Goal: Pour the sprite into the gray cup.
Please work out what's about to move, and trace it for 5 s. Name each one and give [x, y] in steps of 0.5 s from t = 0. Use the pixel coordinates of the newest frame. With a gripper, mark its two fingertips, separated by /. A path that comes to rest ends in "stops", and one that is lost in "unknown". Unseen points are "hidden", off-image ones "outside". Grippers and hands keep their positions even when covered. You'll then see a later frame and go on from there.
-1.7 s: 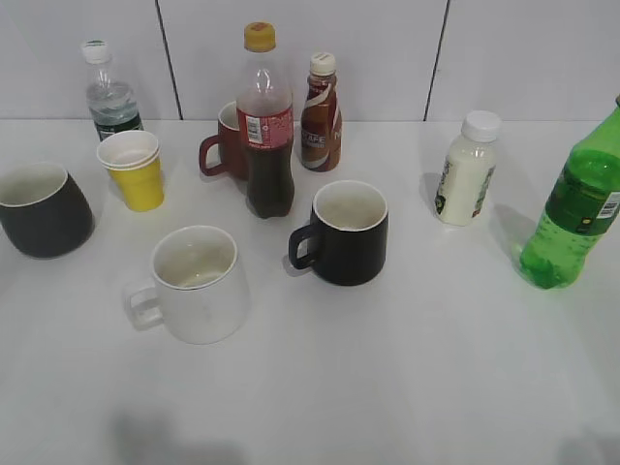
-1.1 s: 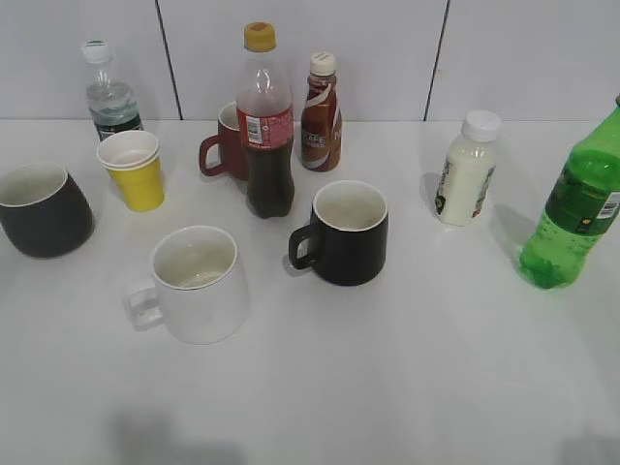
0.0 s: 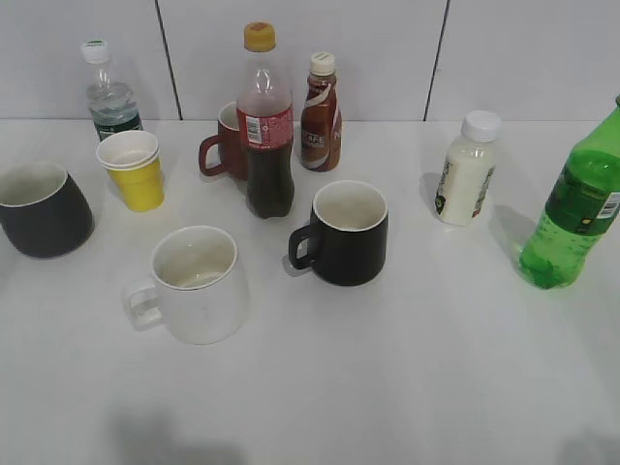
dark gray mug: [42, 210] [42, 210] [42, 210] [44, 210] [57, 210] [54, 187] [23, 122] [45, 95] [95, 104] [110, 111] [159, 145]
green Sprite bottle: [581, 197] [581, 197] [581, 197] [581, 197] [581, 197] [581, 197] [581, 197] [581, 197] [581, 197] [578, 192] [548, 173]
robot's left gripper: outside outside outside outside [12, 186]/[30, 194] [30, 176]/[34, 178] outside outside [41, 84]/[47, 86] [52, 90]/[58, 92] [98, 106]/[104, 108]
robot's right gripper: outside outside outside outside outside outside outside outside [592, 210]/outside [546, 217]/[602, 220] [525, 201]/[564, 190]

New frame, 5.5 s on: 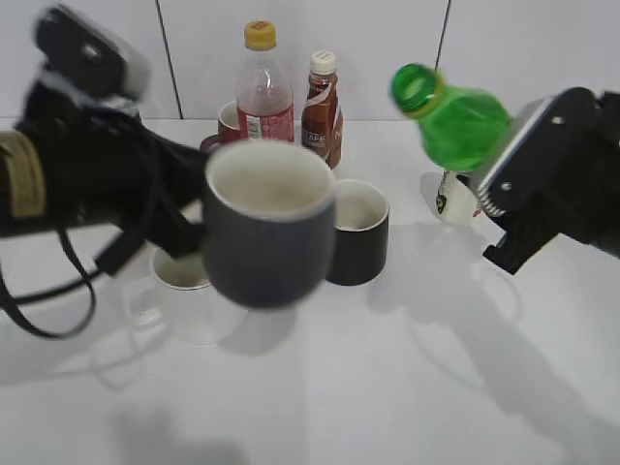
dark gray mug: [267, 223] [316, 252] [318, 252] [320, 253] [309, 235] [277, 197] [58, 160] [67, 196] [76, 232] [80, 237] [81, 236]
green Sprite bottle: [480, 138] [448, 135] [441, 118] [434, 101] [439, 94] [459, 97] [542, 110] [536, 123] [531, 136] [525, 148] [514, 169]
robot's left gripper: [214, 167]/[219, 171] [267, 190]/[272, 194] [273, 191]/[278, 195] [273, 190]/[277, 195] [272, 191]/[277, 195] [231, 144]/[236, 147] outside [1, 196]/[6, 196] [28, 234]/[33, 234] [17, 252]/[37, 253] [8, 249]/[36, 251]
robot's right gripper: [471, 176]/[501, 136] [458, 153]/[474, 104] [457, 143]/[467, 93] [454, 94]/[460, 42] [452, 107]/[471, 55] [424, 146]/[462, 118] [500, 149]/[541, 142] [482, 163]/[520, 159] [480, 171]/[517, 167] [480, 172]/[517, 167] [471, 202]/[506, 197]

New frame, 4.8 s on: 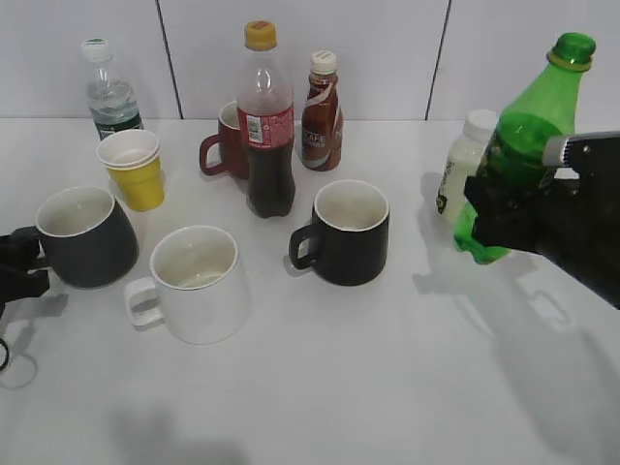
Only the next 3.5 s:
green Sprite bottle: [521, 155] [504, 189] stops
robot's left gripper: [14, 246]/[36, 247] outside/[27, 251] outside outside outside outside stops
robot's right gripper: [475, 188]/[510, 184] [465, 224]/[499, 217] [457, 226]/[510, 213] [506, 76]/[578, 60] outside outside outside outside

